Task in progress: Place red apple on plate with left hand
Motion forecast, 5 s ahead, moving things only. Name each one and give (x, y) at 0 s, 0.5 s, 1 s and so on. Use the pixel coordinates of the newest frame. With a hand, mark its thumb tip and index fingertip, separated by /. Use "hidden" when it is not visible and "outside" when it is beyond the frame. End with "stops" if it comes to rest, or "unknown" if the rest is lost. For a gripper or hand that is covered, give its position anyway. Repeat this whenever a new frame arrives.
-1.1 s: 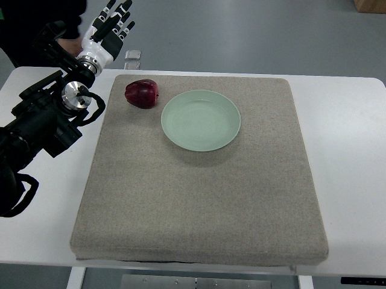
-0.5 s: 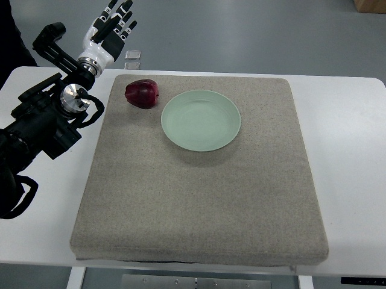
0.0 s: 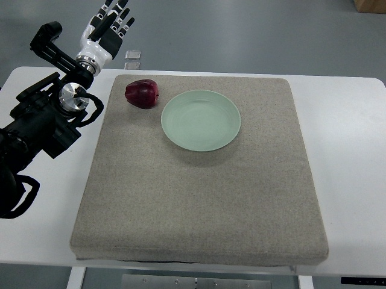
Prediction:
red apple: (142, 94) (142, 94) (142, 94) (142, 94) (142, 94) (142, 94) (142, 94) (141, 94) (142, 95) (152, 88) (186, 98)
black and white robot hand: (125, 0)/(111, 0) (133, 1)/(114, 0) (148, 18)/(134, 4) (158, 50)/(151, 18) (155, 72)/(155, 40) (151, 94)/(159, 61) (149, 108)/(160, 77) (148, 110)/(158, 82) (147, 111)/(157, 83) (157, 105)/(167, 76) (190, 115)/(203, 85)

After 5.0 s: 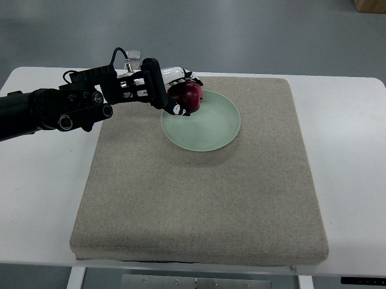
red apple: (185, 97) (199, 107) (201, 112) (200, 115) (200, 113) (199, 111) stops
black and white robot hand: (189, 114)/(202, 84) (202, 124)/(216, 94) (203, 129)/(218, 94) (197, 123)/(211, 85) (180, 84)/(180, 52) (163, 45)/(149, 19) (147, 19)/(127, 0) (132, 9)/(116, 0) (117, 0)/(106, 0) (122, 0)/(112, 0) (123, 0)/(110, 0)

